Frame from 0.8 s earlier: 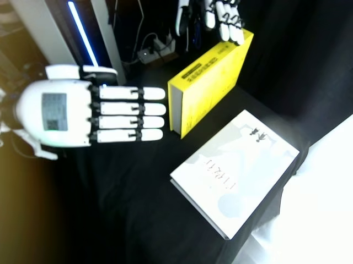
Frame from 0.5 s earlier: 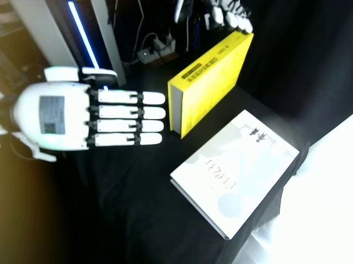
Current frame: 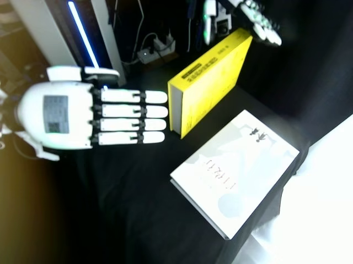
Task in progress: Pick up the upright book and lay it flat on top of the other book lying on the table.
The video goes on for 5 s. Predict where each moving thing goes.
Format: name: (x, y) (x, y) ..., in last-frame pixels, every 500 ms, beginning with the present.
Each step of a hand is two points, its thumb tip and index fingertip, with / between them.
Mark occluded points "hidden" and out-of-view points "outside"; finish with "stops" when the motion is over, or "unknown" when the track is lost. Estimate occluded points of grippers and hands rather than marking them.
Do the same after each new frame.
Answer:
yellow book: (207, 84) (195, 82) (183, 73) (172, 63) (168, 70) (179, 78) (194, 87) (206, 103) (213, 110) (218, 127) (232, 161)
white book: (235, 170) (235, 170) (235, 170) (235, 170) (235, 170) (235, 170) (235, 170) (235, 170) (235, 171) (237, 173) (251, 184)
left robot hand: (119, 75)/(167, 97) (119, 74)/(166, 97) (125, 69)/(170, 82) (132, 64)/(175, 67) (132, 69)/(174, 71) (133, 68)/(180, 69) (162, 67)/(215, 63) (208, 74)/(265, 65) (202, 70)/(242, 59) (199, 82)/(229, 74) (180, 106)/(223, 125)
right robot hand: (207, 44)/(264, 38) (196, 44)/(219, 61) (191, 32)/(210, 45) (185, 20)/(202, 29) (181, 14)/(212, 9) (176, 16)/(232, 5) (173, 21)/(230, 8) (172, 26)/(214, 8) (175, 28)/(218, 15) (178, 32)/(222, 19) (179, 33)/(224, 20)

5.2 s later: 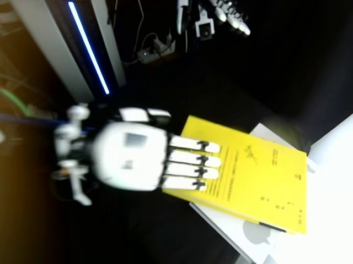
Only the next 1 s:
right robot hand: (180, 34)/(224, 20) (189, 36)/(235, 22) (198, 38)/(245, 24)

